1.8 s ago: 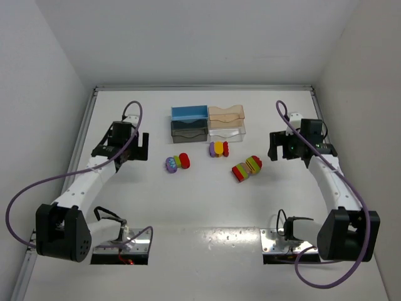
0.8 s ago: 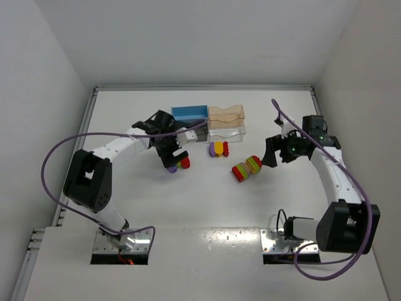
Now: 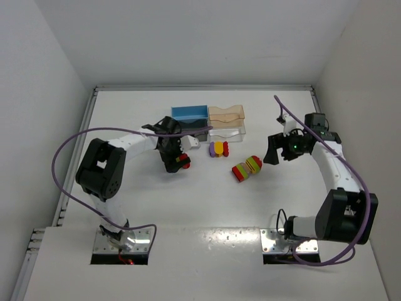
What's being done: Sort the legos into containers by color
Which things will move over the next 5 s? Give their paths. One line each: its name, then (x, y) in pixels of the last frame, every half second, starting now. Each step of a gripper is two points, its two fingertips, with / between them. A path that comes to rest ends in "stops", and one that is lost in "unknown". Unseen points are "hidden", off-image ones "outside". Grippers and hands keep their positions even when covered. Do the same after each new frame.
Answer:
small lime green lego: (177, 162) hidden (200, 156) (204, 155) (209, 153) hidden (214, 141) (218, 142) (225, 138) stops
red oval lego: (184, 161) (186, 157) (199, 155) (212, 155) (218, 155) (219, 154) (222, 144) (227, 141) (234, 137) stops
robot's left gripper: (171, 155)/(177, 172) (169, 160)/(173, 172) (185, 149)/(191, 163) (200, 153)/(205, 167) (204, 155)/(209, 170) (203, 152)/(208, 167) (191, 158)/(197, 172) (178, 148)/(187, 156) (181, 114)/(195, 117) (178, 110)/(192, 111) (181, 109)/(198, 111)
robot's right gripper: (264, 161)/(281, 154) (262, 157)/(278, 151) (241, 147)/(250, 148) (223, 146)/(232, 146) (215, 152)/(223, 150) (219, 153)/(221, 152) (222, 140)/(224, 139) (225, 140)/(228, 139) (235, 134)/(238, 132) stops

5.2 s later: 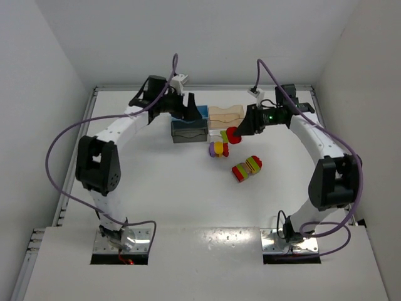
small lime green lego: (224, 137) (214, 130) (213, 133) (212, 137) (214, 134) (214, 133) (212, 138) (209, 147) (195, 133) (187, 126) (185, 132)
red oval lego: (234, 135) (223, 129) (223, 131) (221, 134) (223, 132) (224, 132) (226, 130) (232, 125) (237, 125) stops
robot's left gripper: (190, 112)/(202, 117) (203, 136)/(206, 142) (210, 135)/(211, 142) (214, 131)/(214, 133) (214, 135)/(214, 138) (214, 135)/(214, 139) (214, 137)/(214, 139) (208, 150)/(208, 151) (186, 130)/(191, 132) (180, 128)/(186, 129) (178, 125)/(189, 129)
robot's right gripper: (233, 134)/(236, 133) (225, 127)/(225, 127) (224, 129)/(224, 129) (221, 133)/(220, 132) (226, 129)/(226, 129) (225, 130)/(224, 130) (224, 130)/(224, 130) (233, 123)/(233, 123) (234, 123)/(237, 121) stops

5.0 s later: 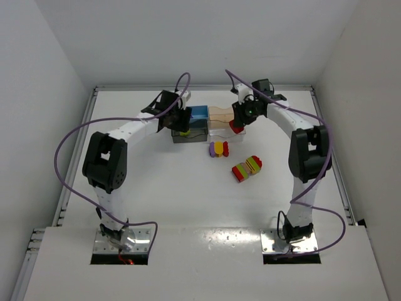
red oval lego: (236, 126) (224, 132) (220, 133) hidden hidden hidden hidden (219, 133) stops
yellow oval lego: (219, 149) (219, 149) (219, 149) hidden hidden hidden hidden (203, 161) (208, 164) (216, 165) (222, 164)
red scalloped lego: (226, 149) (226, 149) (226, 149) (226, 149) hidden (226, 149) hidden (211, 164) (215, 168) (223, 168) (226, 169)
robot's left gripper: (178, 125)/(189, 129) (186, 129)/(198, 133) (206, 151)/(217, 158) (209, 147)/(229, 152) (210, 147)/(230, 150) (209, 146)/(229, 148) (210, 149)/(227, 151) (196, 160)/(213, 168) (203, 159)/(216, 176) (212, 155)/(224, 173) (213, 154)/(226, 172)
robot's right gripper: (234, 126)/(238, 123) (232, 122)/(241, 117) (258, 129)/(271, 123) (263, 136)/(280, 132) (263, 137)/(280, 133) (262, 138)/(279, 134) (260, 139)/(277, 136) (250, 146)/(262, 142) (226, 156)/(230, 153) (219, 161)/(222, 159) (218, 159)/(219, 159)

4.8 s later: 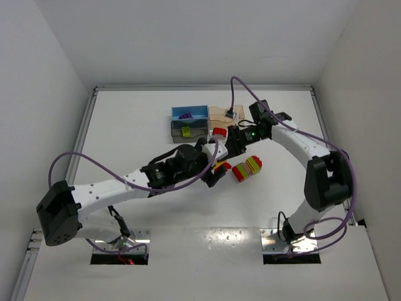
purple scalloped lego: hidden (226, 155) (225, 154) (221, 156) (217, 161) (214, 153) (205, 132) (192, 101) (189, 112) (194, 114) (204, 115)
yellow oval lego: (219, 164) (225, 164) (226, 163) (223, 165) (219, 169) (220, 170) (225, 172) (233, 156) (234, 148) (229, 137) (215, 114)
red scalloped lego: (224, 168) (227, 171) (228, 171) (226, 173) (223, 176) (224, 177) (228, 180) (236, 164) (236, 157) (230, 146) (213, 123)
robot's left gripper: (213, 154)/(225, 172) (208, 155)/(222, 174) (203, 145)/(213, 165) (215, 154)/(217, 165) (217, 153)/(217, 161) (218, 156)/(217, 159) (203, 128)/(204, 130) (188, 99)/(193, 101) (183, 104)/(190, 106) (184, 112)/(193, 115) (202, 118)/(207, 121)
robot's right gripper: (218, 160)/(219, 159) (223, 162)/(224, 161) (233, 166)/(234, 164) (226, 166)/(226, 162) (225, 169)/(224, 164) (224, 167)/(223, 162) (230, 175)/(230, 170) (238, 158)/(239, 153) (240, 152)/(241, 148) (237, 138)/(239, 135) (219, 117)/(220, 119)

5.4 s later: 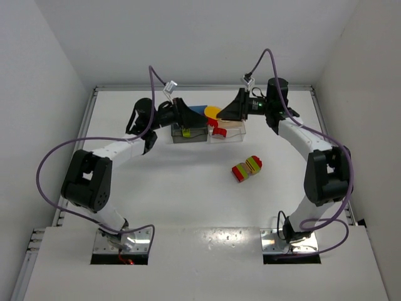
yellow oval lego: (213, 112) (215, 112) (234, 88) (234, 95) (234, 107) (233, 117) (231, 118) stops
red scalloped lego: (211, 122) (214, 121) (215, 140) (213, 135) (211, 128) (211, 123) (222, 129) (233, 132) stops
robot's left gripper: (205, 117)/(208, 119) (210, 117)/(211, 118) (211, 137)/(212, 137) (205, 123)/(208, 124) (202, 117)/(206, 118) (203, 116)/(207, 117) (224, 117)/(230, 119) (223, 122)/(235, 126) (213, 105)/(222, 110) (177, 118)/(185, 120) (168, 115)/(175, 116)
robot's right gripper: (217, 116)/(218, 117) (219, 113)/(220, 114) (238, 90)/(239, 91) (245, 100)/(250, 100) (241, 112)/(246, 111) (234, 112)/(246, 109) (258, 100)/(274, 96) (268, 121)/(284, 119) (262, 163)/(269, 151) (245, 173)/(239, 156) (248, 175)/(240, 160)

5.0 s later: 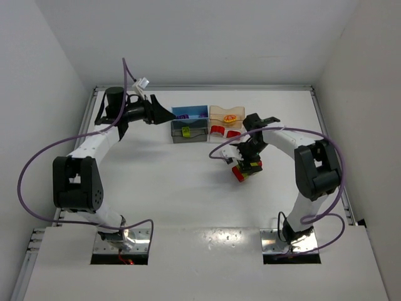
red rectangular lego: (237, 174) (237, 173) (230, 161) (217, 142) (204, 141) (198, 142) (197, 142) (203, 129) (216, 118) (226, 123) hidden
striped green, yellow and red lego stack: (249, 167) (250, 166) (243, 157) (232, 142) (221, 143) (215, 144) (215, 144) (232, 142) (254, 135) (260, 124) (262, 116)
robot's left gripper: (168, 115)/(175, 116) (167, 115)/(174, 116) (167, 117)/(174, 118) (175, 147)/(179, 144) (190, 134)/(194, 132) (196, 137)/(201, 135) (198, 136)/(200, 135) (194, 121)/(196, 120) (218, 108)/(223, 110) (226, 115)/(231, 117) (220, 121)/(234, 128)
robot's right gripper: (248, 175)/(240, 160) (246, 178)/(236, 162) (245, 177)/(238, 166) (227, 154)/(225, 140) (208, 151)/(207, 138) (203, 150)/(202, 136) (202, 149)/(203, 135) (225, 146)/(228, 131) (245, 129)/(257, 123) (252, 112)/(265, 114) (258, 102)/(269, 107)

